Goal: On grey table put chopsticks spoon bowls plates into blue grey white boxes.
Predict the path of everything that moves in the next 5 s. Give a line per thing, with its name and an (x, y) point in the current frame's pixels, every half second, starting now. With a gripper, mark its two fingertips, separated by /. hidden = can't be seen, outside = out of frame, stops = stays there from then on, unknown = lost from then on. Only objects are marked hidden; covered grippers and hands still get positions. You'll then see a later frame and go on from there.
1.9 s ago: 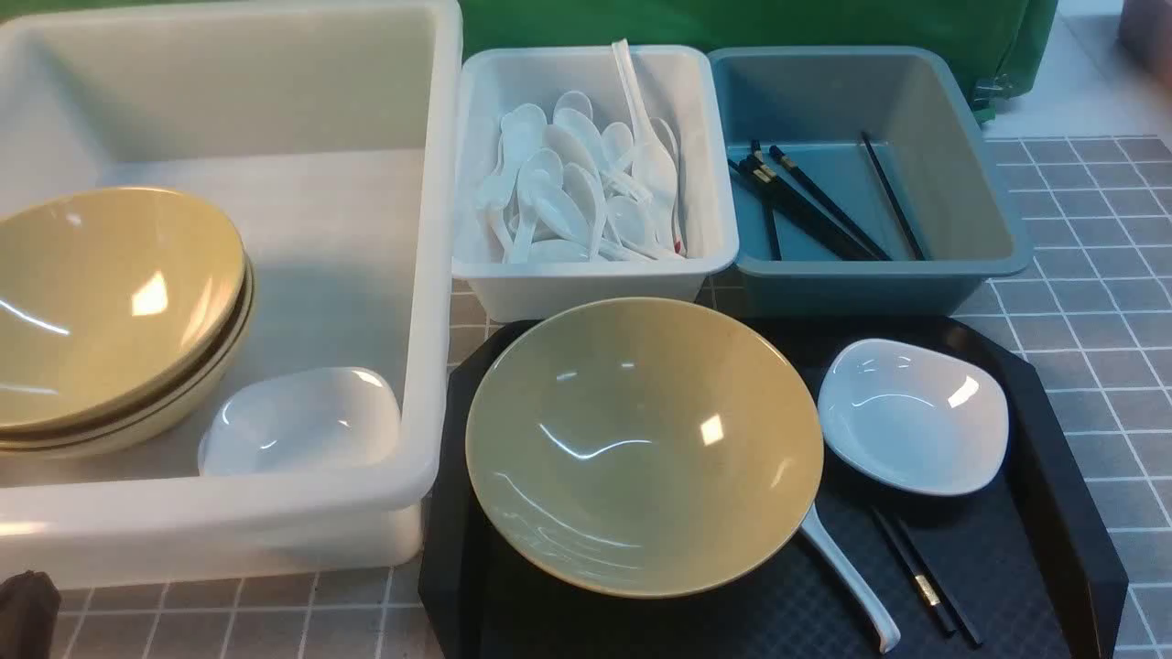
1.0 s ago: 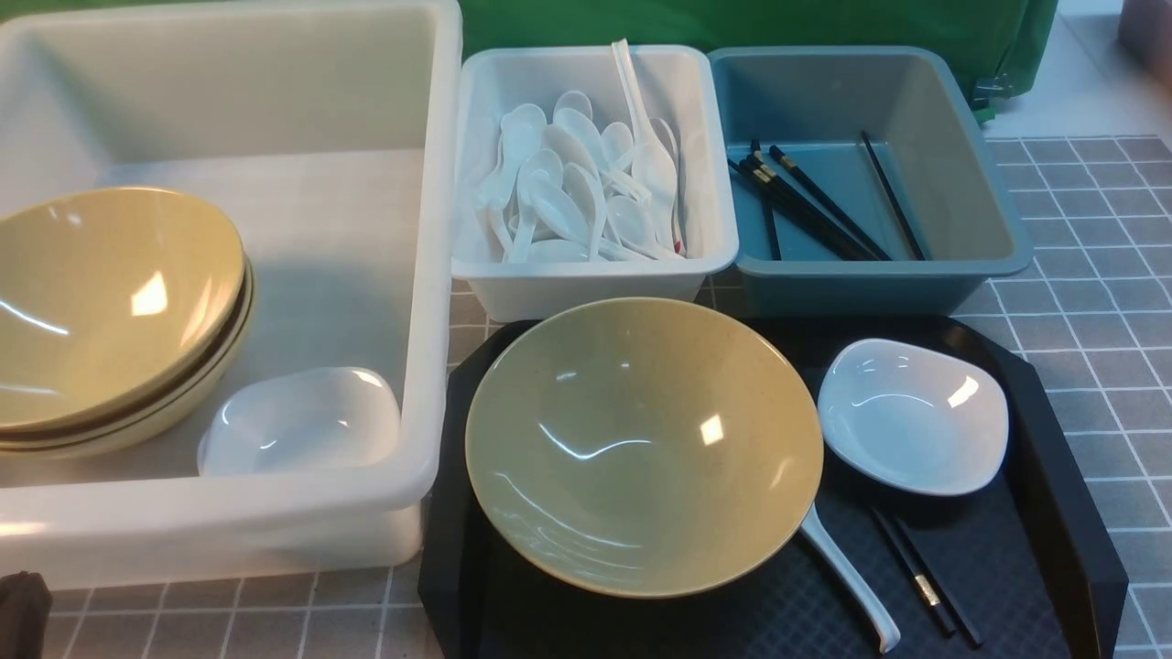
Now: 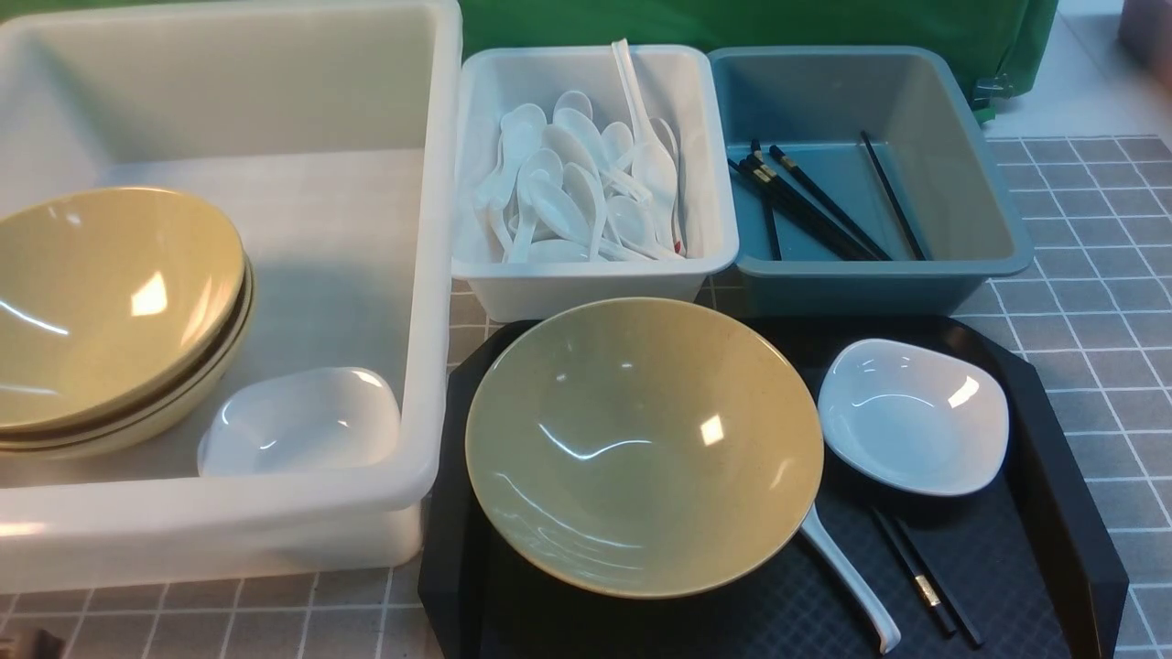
large yellow bowl: (645, 447) (645, 447) (645, 447) (645, 447) (645, 447) (680, 451) (698, 358) (513, 143) (238, 229) (73, 291) (75, 293)
white soup spoon: (815, 533) (815, 533) (815, 533) (815, 533) (815, 533) (831, 535) (835, 534) (831, 527) (841, 522) (855, 520) (852, 520)
robot's left gripper: outside outside outside (541, 260)/(542, 261) (535, 303)/(578, 333) (575, 373)/(593, 386) (620, 291)/(622, 291) (296, 8)/(297, 8) outside outside outside
robot's right gripper: outside outside outside (1153, 467)/(1159, 465) (1125, 468)/(1130, 466) (1125, 460)/(1131, 457) (1125, 459)/(1131, 457) (1125, 459)/(1131, 457) (1125, 458)/(1132, 456) (1124, 459)/(1132, 455) (1068, 489)/(1082, 486)

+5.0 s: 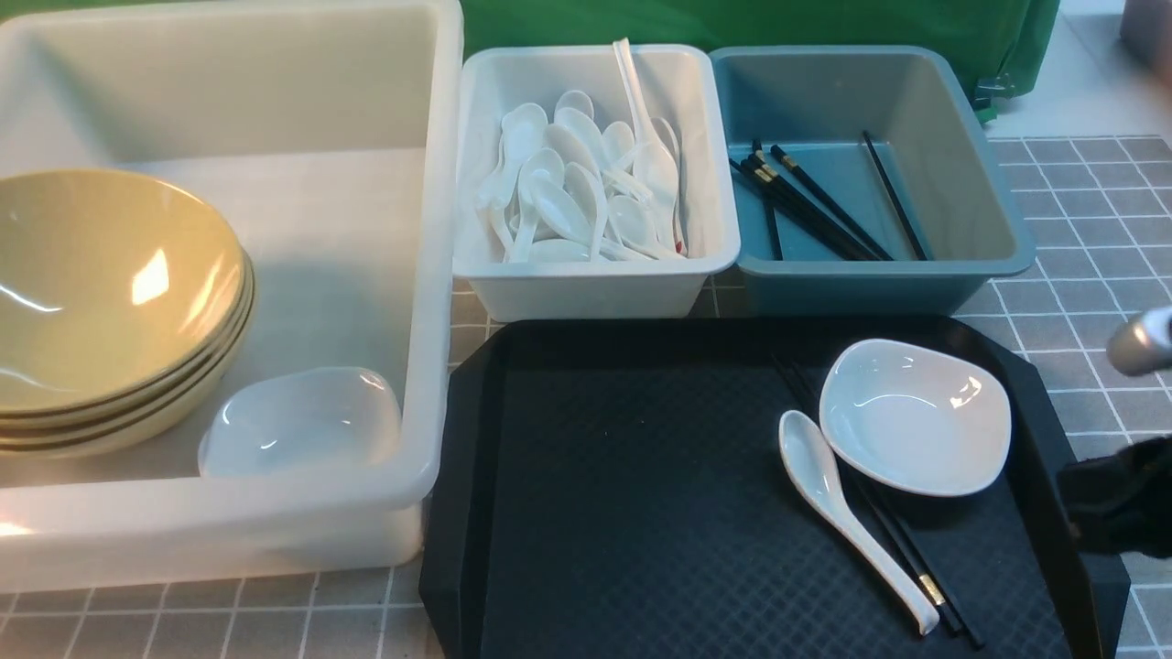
small white dish: (914, 417) (914, 417) (898, 432) (883, 447) (888, 441) (903, 350) (333, 223) (311, 390) (299, 428) stops
white soup spoon: (852, 520) (857, 520) (842, 524) (828, 529) (831, 514) (831, 507) (828, 513) (828, 513) (828, 513) (805, 533) (749, 426)
black chopstick with gold band: (864, 494) (864, 494) (846, 500) (828, 505) stops
black chopstick: (885, 500) (885, 500) (873, 507) (861, 514) (861, 514) (883, 498) stops
robot's left gripper: outside outside (68, 135)/(68, 135) (146, 306)/(146, 306) (132, 433)/(132, 433) (17, 363)/(18, 363) outside outside outside outside outside
robot's right gripper: (1068, 489)/(1082, 486) (1014, 446)/(1033, 442) (907, 445)/(923, 440) (826, 431)/(863, 409) (909, 431)/(950, 418) (954, 302)/(963, 299) (394, 173)/(402, 165) (315, 355)/(337, 314) (782, 237)/(825, 190) (760, 471)/(795, 432) (726, 473)/(735, 463)

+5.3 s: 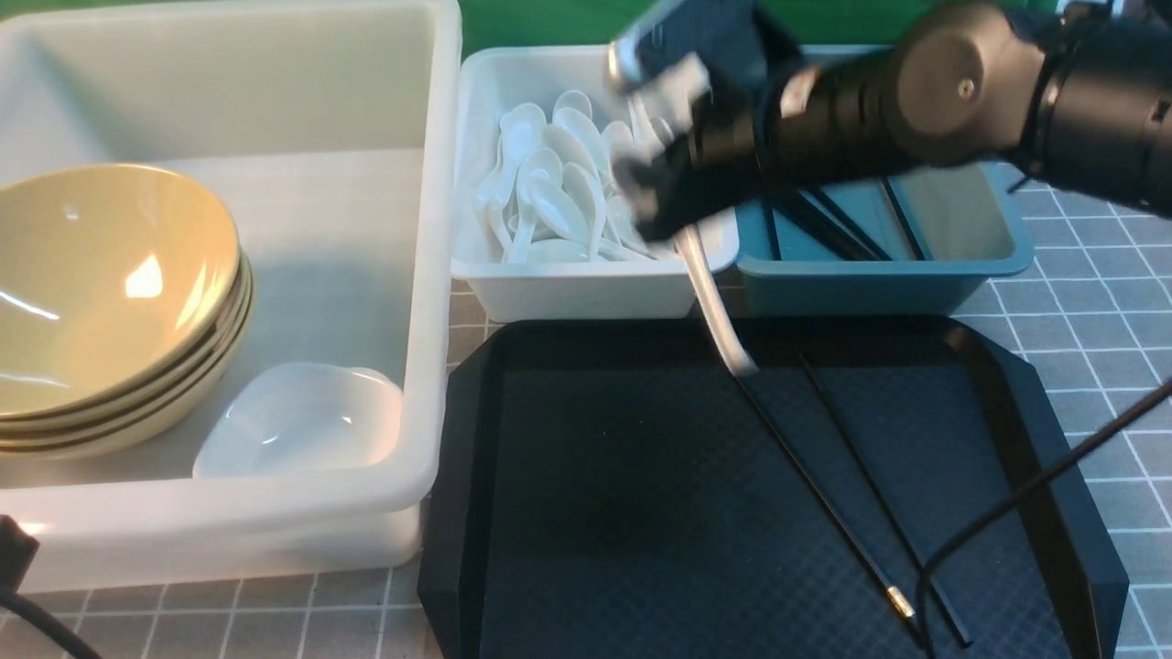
white soup spoon: (687, 247) (628, 194) (622, 181) (616, 168) (610, 156) stops
black chopstick with gold band: (828, 505) (828, 505) (788, 512) (748, 519) (709, 525) (703, 532) (711, 556) (711, 573) stops
black chopstick: (883, 498) (883, 498) (854, 505) (825, 513) (797, 520) (739, 529) (741, 534) (758, 535) (762, 528) (831, 169) (839, 176)
robot's right gripper: (637, 156)/(649, 146) (645, 173)/(697, 143) (852, 487)/(912, 458) (777, 516)/(835, 486) (721, 507)/(784, 489) (679, 558)/(715, 522) (746, 527)/(752, 519) (769, 509)/(778, 498) (762, 539)/(767, 532) (811, 53)/(820, 47) (829, 269)/(875, 248)

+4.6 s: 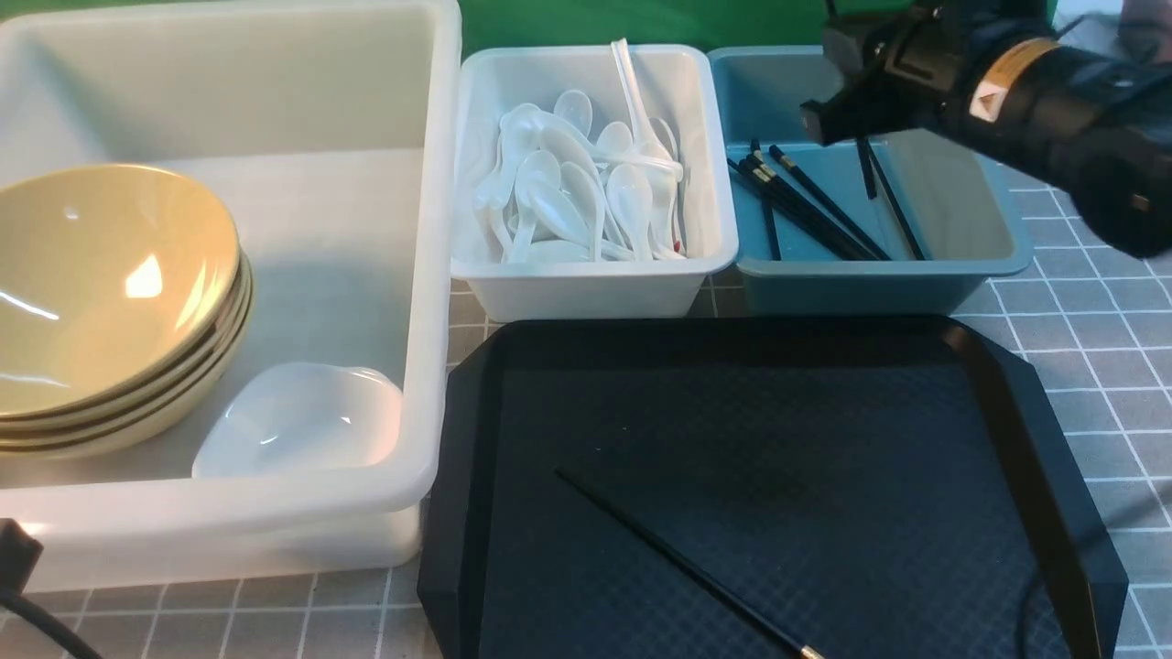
black chopstick with gold band: (705, 575) (705, 575) (705, 575) (713, 495) (728, 361) (742, 227) (752, 188) (755, 198) stops
black chopstick: (848, 81) (837, 200) stops
robot's left gripper: outside outside outside outside outside outside (1, 415)/(1, 415) (18, 425)/(19, 425) (38, 438)/(38, 438) (48, 445)/(48, 445) (55, 448)/(55, 448)
robot's right gripper: (824, 52)/(840, 45) (798, 385)/(837, 357) (717, 601)/(740, 567) (708, 476)/(714, 467) outside (878, 57)/(894, 50) (903, 447)/(907, 443) (1090, 434)/(1096, 431) outside outside outside

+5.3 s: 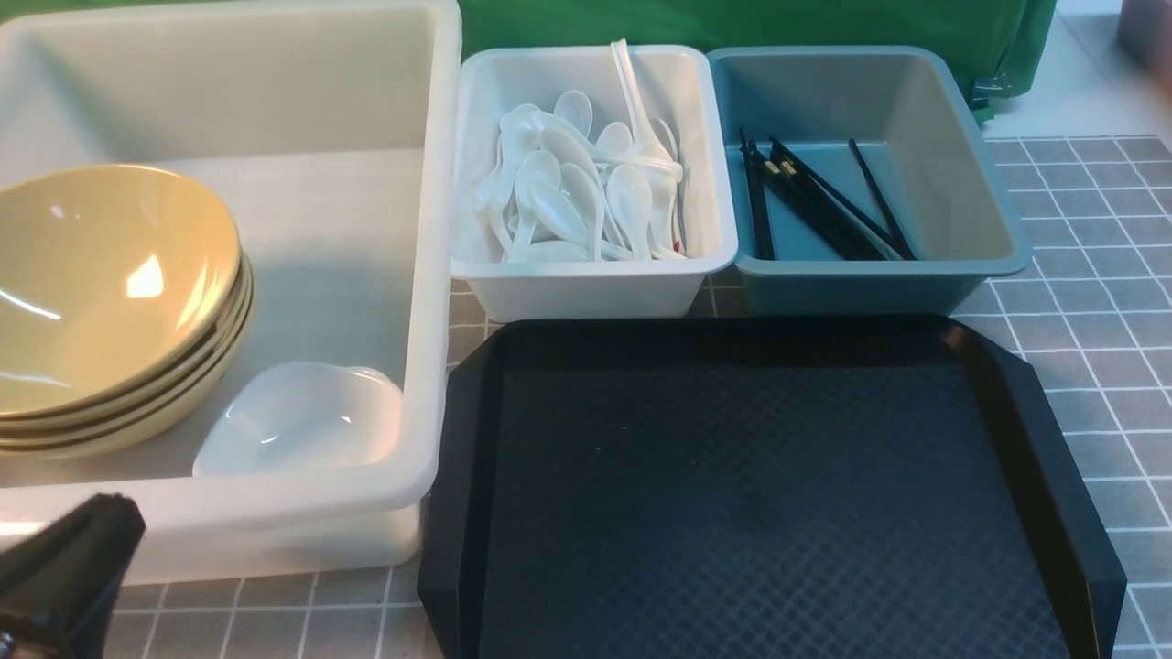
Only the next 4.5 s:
robot's left gripper: (120, 509)/(120, 510) (74, 589)/(75, 589) stops

